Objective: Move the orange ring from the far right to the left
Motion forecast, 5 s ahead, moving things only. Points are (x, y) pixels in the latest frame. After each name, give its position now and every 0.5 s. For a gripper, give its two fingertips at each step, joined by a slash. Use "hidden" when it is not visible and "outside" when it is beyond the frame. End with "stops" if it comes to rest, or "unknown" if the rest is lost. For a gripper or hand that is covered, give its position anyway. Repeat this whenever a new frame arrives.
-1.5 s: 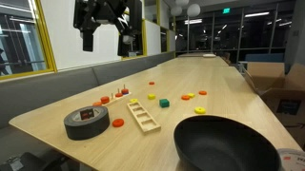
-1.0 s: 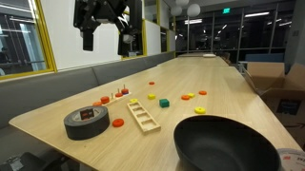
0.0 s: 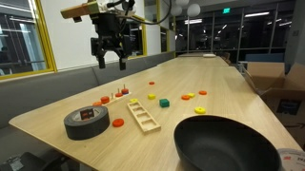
gripper: (123, 70)/(104, 69) (120, 78)/(104, 76) (124, 84)/(110, 82) (128, 90)/(116, 87) (132, 92)/(120, 89) (134, 91)/(121, 88) (133, 90)/(120, 87) (131, 91)/(118, 88) stops

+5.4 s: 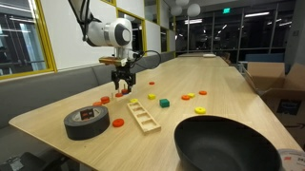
orange ring: (125, 91) (124, 90) (126, 88) (124, 88) (120, 90) (118, 93) stops
blue ring: (125, 93) (125, 92) (127, 90) (124, 91) (120, 92) (118, 95) stops
wooden peg board: (113, 99) (113, 99) (115, 98) (112, 99) (107, 101) (105, 103) stops
orange ring: (119, 95) (118, 95) (121, 93) (118, 93) (114, 95) (112, 98) stops
orange ring: (105, 99) (105, 99) (107, 98) (103, 100) (99, 102) (96, 103) stops
gripper: (129, 92)/(118, 90) (127, 92)/(122, 91) (130, 90)/(124, 89) (128, 89)/(122, 89) (124, 91)/(117, 91) (122, 96)/(115, 95) (124, 95)/(114, 93) (127, 93)/(113, 91) (126, 92)/(113, 89) (119, 95)/(105, 92) (119, 95)/(105, 93)

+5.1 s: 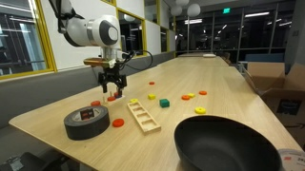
orange ring: (118, 94) (118, 94) (118, 94) (118, 94) (119, 90) (119, 84) (113, 81) (101, 84) (97, 91) (96, 96) (97, 100)
blue ring: (118, 96) (118, 96) (118, 96) (119, 96) (119, 93) (120, 90) (121, 96) stops
gripper: (120, 95)/(106, 93) (124, 95)/(110, 93) (126, 94)/(113, 92) (123, 95)/(117, 94) (125, 92)/(119, 91) (125, 85)/(118, 85) (120, 81)/(114, 81) (106, 86)/(100, 85) (103, 93)/(97, 92) (102, 98)/(96, 97) (105, 98)/(95, 96)

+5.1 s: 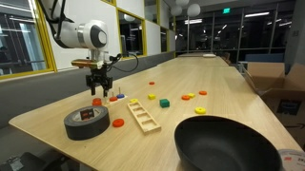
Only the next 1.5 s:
gripper: (105, 97)/(94, 95) (111, 79)/(96, 78) (119, 48)/(101, 51) (123, 34)/(99, 38)

